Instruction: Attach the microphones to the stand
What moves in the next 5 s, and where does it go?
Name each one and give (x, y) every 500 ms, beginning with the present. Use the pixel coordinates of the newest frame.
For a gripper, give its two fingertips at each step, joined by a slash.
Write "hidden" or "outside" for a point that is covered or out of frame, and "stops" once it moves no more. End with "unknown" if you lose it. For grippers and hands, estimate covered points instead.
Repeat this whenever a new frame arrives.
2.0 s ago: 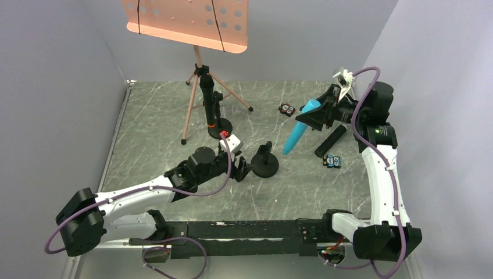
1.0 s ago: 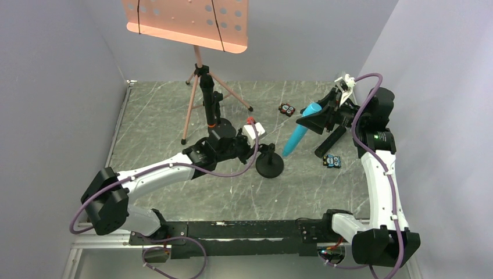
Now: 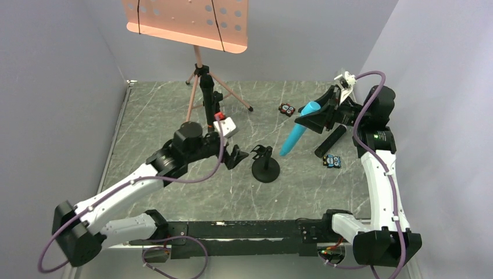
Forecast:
blue microphone: (300, 128) (287, 127) (285, 125) (283, 123) (279, 123) (276, 126) (274, 131) (269, 136) (263, 139) (260, 140) (257, 143)
robot's left gripper: (236, 133)/(248, 154) (240, 155)/(242, 160) (251, 150)/(252, 153) (256, 151)/(257, 153) (257, 150)/(258, 154) (257, 149)/(259, 155) (257, 150)/(259, 156) (245, 152)/(252, 166) (227, 158)/(237, 174) (226, 162)/(236, 177) (232, 157)/(243, 172)
robot's right gripper: (295, 119)/(298, 110) (282, 119)/(283, 109) (280, 117)/(282, 107) (279, 114)/(280, 105) (273, 114)/(274, 104) (271, 116)/(272, 107) (269, 126)/(271, 117) (268, 133)/(270, 124) (262, 135)/(263, 126) (258, 137)/(259, 128) (255, 141)/(256, 132)

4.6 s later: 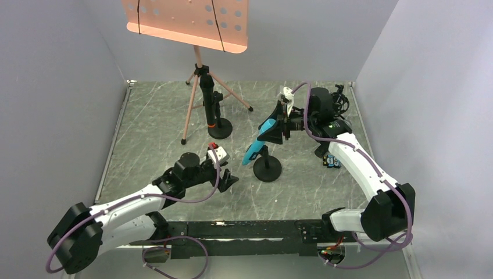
blue microphone: (259, 141) (257, 144) (257, 144) (262, 143) (264, 142) (267, 142) (266, 141) (249, 136) (199, 130) (159, 123) (150, 102)
black round-base microphone stand: (266, 165) (266, 165) (266, 165) (266, 165) (266, 165) (266, 165) (266, 165) (249, 162) (202, 161) (170, 153) (160, 132)
robot's left gripper: (228, 163)/(238, 178) (232, 156)/(243, 172) (237, 146)/(249, 164) (243, 143)/(254, 162) (248, 139)/(257, 160) (254, 141)/(262, 161) (259, 143)/(265, 158) (252, 147)/(256, 155) (191, 139)/(200, 143) (151, 128)/(161, 127) (145, 107)/(155, 107)
robot's right gripper: (257, 138)/(258, 129) (254, 141)/(255, 132) (254, 142)/(255, 133) (260, 144)/(263, 129) (278, 139)/(281, 122) (292, 151)/(296, 134) (294, 151)/(298, 135) stops

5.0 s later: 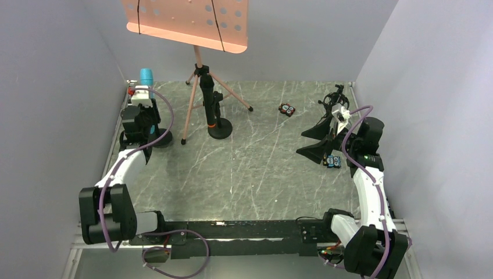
blue microphone: (149, 100) (149, 105) (148, 114) stops
black tripod stand with shock mount: (333, 106) (333, 106) (333, 106) (333, 106) (333, 106) (333, 106) (333, 106) (333, 106) (332, 106) (329, 108) (323, 109)
robot's left gripper: (145, 106)/(155, 106) (147, 110)/(157, 110) (136, 113)/(160, 111) (148, 131)/(172, 133) (165, 147)/(185, 151) stops
robot's right gripper: (297, 149)/(302, 133) (297, 150)/(301, 134) (297, 150)/(301, 134) (301, 146)/(310, 130) (319, 123)/(338, 120) (338, 100)/(357, 111) (343, 96)/(358, 108) (341, 95)/(354, 103) (336, 98)/(349, 106) (336, 100)/(345, 105) (332, 100)/(338, 104)

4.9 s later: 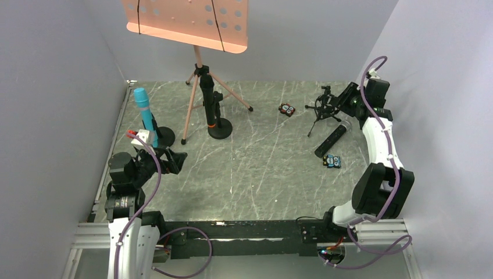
black tripod stand with shock mount: (325, 109) (300, 116) (271, 142) (272, 152) stops
black microphone with silver head: (333, 139) (333, 139) (333, 139) (333, 139) (333, 139) (333, 139) (333, 139) (333, 139) (331, 133) (324, 113) (312, 122)
robot's left gripper: (166, 149)/(185, 153) (166, 149)/(186, 153) (166, 149)/(186, 153) (168, 149)/(187, 154) (168, 149)/(188, 155) (168, 149)/(188, 155) (168, 149)/(188, 155) (168, 149)/(188, 155) (171, 148)/(190, 156) (188, 146)/(199, 155) (234, 142)/(241, 155)
robot's right gripper: (333, 101)/(339, 105) (309, 106)/(315, 109) (281, 128)/(286, 129) (274, 137)/(287, 133) (299, 127)/(320, 120) (326, 127)/(345, 137) (327, 132)/(341, 143) (329, 134)/(338, 142) (328, 129)/(334, 134) (322, 104)/(329, 106) (303, 132)/(306, 125)

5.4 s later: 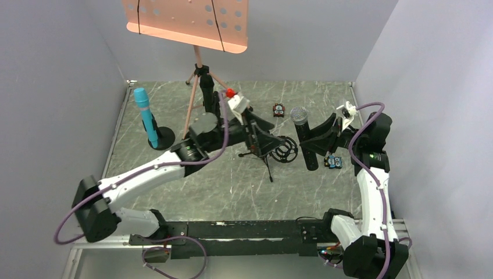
black microphone with silver head: (304, 138) (303, 139) (303, 139) (301, 139) (282, 130) (273, 118) (289, 121) (292, 123) (291, 128) (288, 136) (285, 143)
robot's left gripper: (274, 126)/(285, 141) (297, 124)/(309, 136) (302, 123)/(310, 131) (303, 126)/(309, 131) (272, 115)/(278, 122) (276, 103)/(283, 112) (295, 108)/(302, 117) (298, 111)/(304, 120) (299, 114)/(304, 123) (298, 121)/(302, 131) (292, 133)/(296, 143)
robot's right gripper: (300, 142)/(302, 135) (299, 143)/(300, 136) (299, 144)/(300, 136) (298, 147)/(299, 134) (298, 152)/(300, 133) (302, 135)/(312, 123) (308, 127)/(322, 120) stops

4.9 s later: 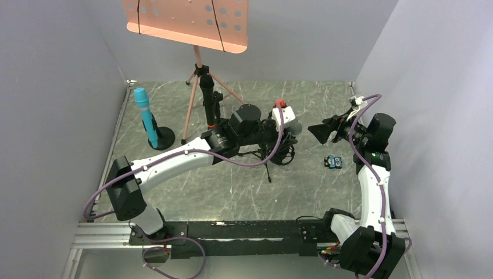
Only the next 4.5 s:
robot's left gripper: (293, 132)/(297, 141) (288, 139)/(292, 148) (282, 136)/(291, 150) (264, 123)/(279, 144) (223, 157)/(239, 173) (218, 171)/(235, 184) (223, 172)/(239, 187) (237, 160)/(251, 176) (250, 142)/(263, 159) (259, 136)/(270, 151)
robot's right gripper: (309, 126)/(323, 120) (309, 127)/(323, 120) (309, 127)/(322, 121) (308, 129)/(321, 122) (306, 136)/(318, 124) (306, 148)/(318, 133) (304, 150)/(314, 138) (298, 151)/(302, 147) (290, 154)/(291, 152) (290, 154)/(290, 152)

